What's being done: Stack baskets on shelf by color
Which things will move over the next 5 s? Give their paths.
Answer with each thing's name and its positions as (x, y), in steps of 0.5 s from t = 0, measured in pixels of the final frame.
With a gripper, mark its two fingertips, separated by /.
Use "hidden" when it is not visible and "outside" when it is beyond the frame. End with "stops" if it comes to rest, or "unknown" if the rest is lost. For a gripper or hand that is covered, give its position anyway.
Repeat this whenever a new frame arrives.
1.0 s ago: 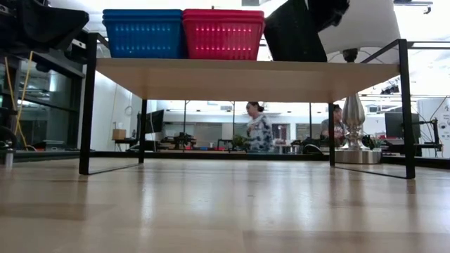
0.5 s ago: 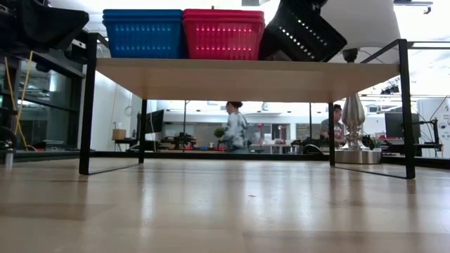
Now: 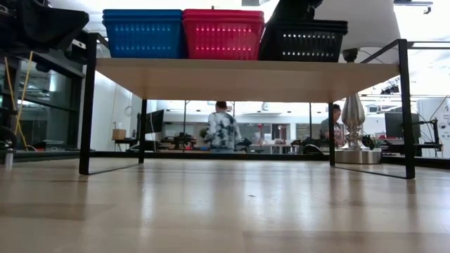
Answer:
robot's right gripper: (266, 34)/(266, 34) (281, 39)/(281, 39) outside (354, 6)/(354, 6) (360, 16)/(360, 16) (353, 39)/(353, 39) (356, 46)/(356, 46) (350, 63)/(350, 63) (349, 57)/(349, 57) stops

